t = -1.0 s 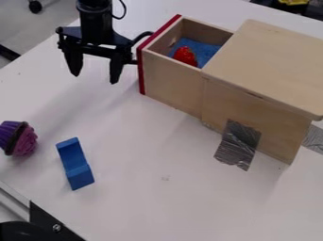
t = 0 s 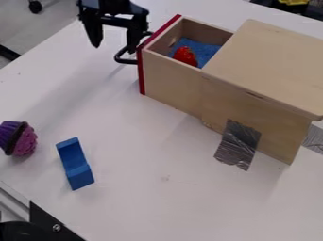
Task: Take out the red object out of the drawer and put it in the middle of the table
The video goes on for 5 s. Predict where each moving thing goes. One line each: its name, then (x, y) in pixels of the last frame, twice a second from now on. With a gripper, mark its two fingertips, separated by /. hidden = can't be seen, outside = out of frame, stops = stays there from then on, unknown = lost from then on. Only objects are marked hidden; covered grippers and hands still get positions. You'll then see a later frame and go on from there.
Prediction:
red toy strawberry: (185, 58) (187, 58) (188, 58) (189, 59) (192, 60) (195, 60) (198, 61) (198, 61) (197, 61) (191, 58) (182, 55)
wooden drawer with red front: (183, 65) (185, 66) (185, 66) (185, 66) (185, 66) (189, 66) (193, 66) (193, 66) (192, 66) (186, 65) (183, 64)
black robot gripper: (96, 48)/(131, 54) (129, 30)/(163, 38) (151, 36)/(181, 46) (151, 40)/(178, 52) (151, 44)/(177, 59) (161, 37)/(187, 51) (176, 29)/(201, 39) (179, 37)/(204, 50) (175, 46)/(198, 60) (169, 50)/(192, 63) (166, 58)/(187, 70)

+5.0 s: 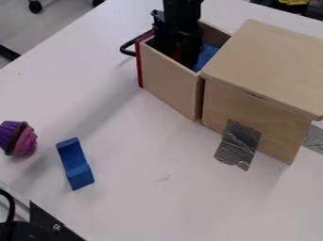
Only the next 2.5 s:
red toy strawberry: (182, 55) (171, 49) (138, 25) (113, 40) (93, 80) (77, 113)
black robot gripper: (166, 58)/(187, 70) (155, 52)/(176, 62) (117, 28)/(142, 37) (91, 43)/(117, 52) (73, 84)/(97, 93) (58, 117)/(82, 127)

